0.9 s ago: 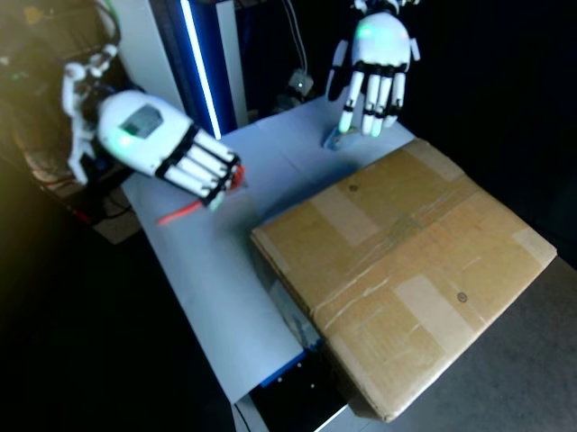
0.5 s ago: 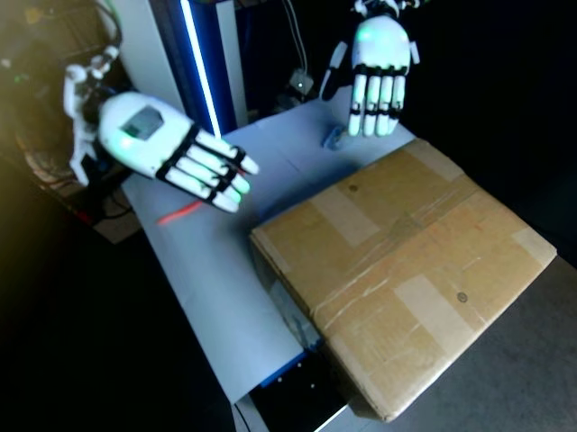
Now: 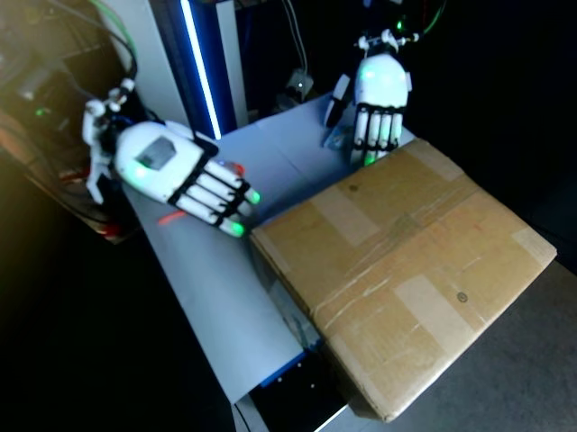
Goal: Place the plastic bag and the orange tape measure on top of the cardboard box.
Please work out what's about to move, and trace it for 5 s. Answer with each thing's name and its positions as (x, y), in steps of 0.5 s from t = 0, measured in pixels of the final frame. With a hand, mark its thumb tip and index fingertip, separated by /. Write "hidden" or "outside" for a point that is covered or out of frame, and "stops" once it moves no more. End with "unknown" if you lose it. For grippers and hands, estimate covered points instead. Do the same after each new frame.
orange tape measure: (224, 180) (225, 180) (226, 185) (226, 184) (228, 169) (223, 155) (233, 150) (294, 169) (373, 193) (382, 220) (384, 224)
small plastic bag: (343, 137) (343, 138) (354, 145) (364, 147) (369, 129) (381, 100) (417, 78) (453, 107) (472, 184) (470, 226) (469, 225)
left robot hand: (215, 154)/(258, 199) (219, 166)/(261, 205) (220, 175)/(253, 203) (218, 177)/(247, 199) (218, 163)/(248, 182) (213, 150)/(245, 168) (222, 146)/(260, 168) (284, 164)/(347, 181) (367, 185)/(430, 201) (377, 208)/(432, 239) (382, 209)/(436, 243)
right robot hand: (329, 125)/(355, 163) (325, 124)/(352, 164) (343, 138)/(358, 164) (356, 145)/(360, 164) (360, 123)/(363, 141) (370, 88)/(374, 111) (402, 62)/(413, 89) (432, 84)/(450, 120) (438, 164)/(451, 199) (439, 203)/(452, 234) (438, 202)/(449, 238)

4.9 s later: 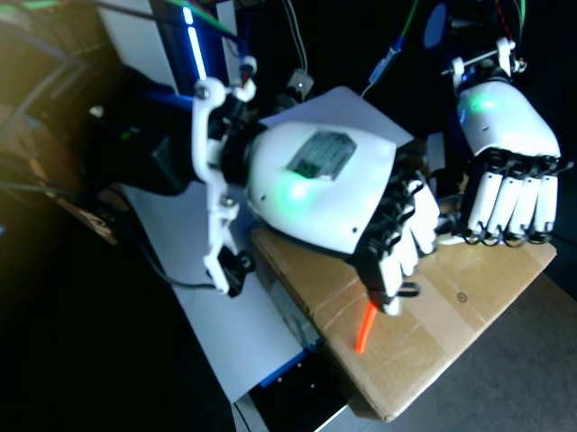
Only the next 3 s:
orange tape measure: (386, 227) (377, 212) (367, 203) stops
small plastic bag: (470, 227) (464, 219) (454, 209) stops
left robot hand: (380, 212)/(426, 247) (387, 193)/(472, 225) (383, 180)/(490, 219) (348, 158)/(480, 183) (302, 111)/(411, 59) (241, 86)/(285, 15) (169, 74)/(121, 25)
right robot hand: (441, 205)/(444, 239) (428, 187)/(469, 234) (418, 169)/(480, 227) (420, 135)/(504, 178) (452, 84)/(505, 51) outside outside

